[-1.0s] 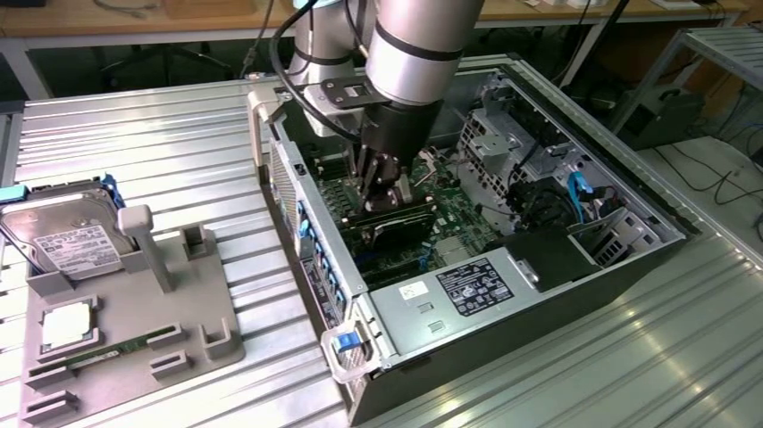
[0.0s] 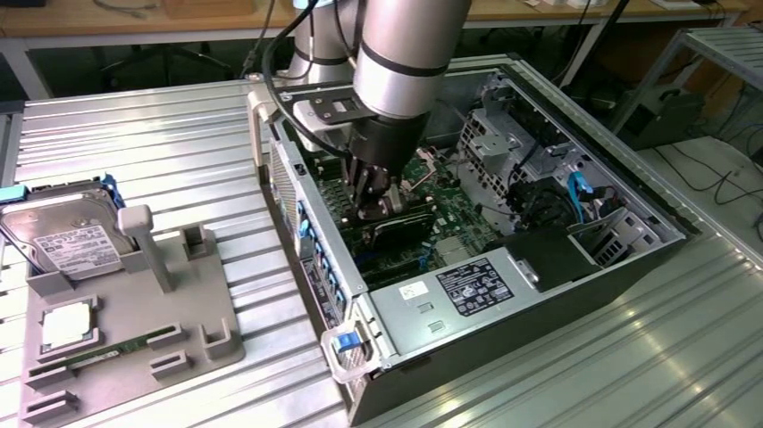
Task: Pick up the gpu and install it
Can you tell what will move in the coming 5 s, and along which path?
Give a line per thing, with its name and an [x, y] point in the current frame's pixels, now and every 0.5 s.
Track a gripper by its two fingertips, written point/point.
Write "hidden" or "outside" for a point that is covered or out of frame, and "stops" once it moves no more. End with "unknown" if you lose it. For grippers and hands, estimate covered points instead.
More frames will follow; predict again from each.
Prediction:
gripper: [359, 221]/[359, 221] [357, 223]/[357, 224] [357, 223]/[357, 224] [357, 223]/[357, 224] [357, 223]/[357, 224] [357, 223]/[357, 224] [352, 224]/[352, 225] [352, 226]/[352, 226] [350, 230]/[350, 231] stops

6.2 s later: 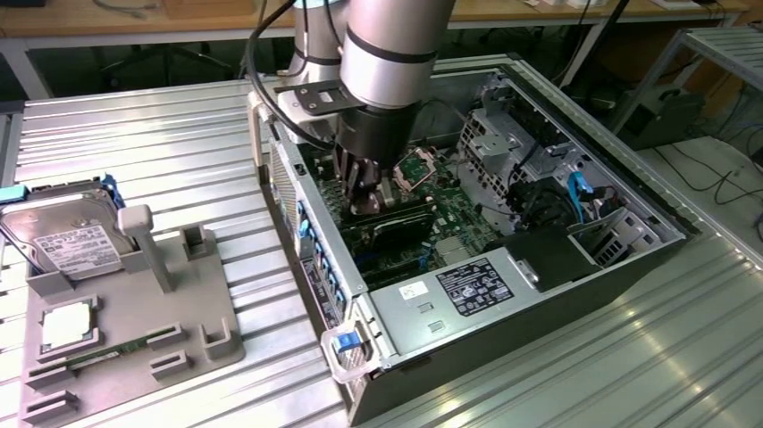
gripper: [351, 217]/[352, 217] [347, 218]/[347, 218] [338, 220]/[338, 220] [335, 221]/[336, 221] [335, 221]/[335, 221] [331, 209]/[331, 209] [330, 206]/[330, 207] [332, 207]/[332, 208] [332, 209]/[332, 210] stops

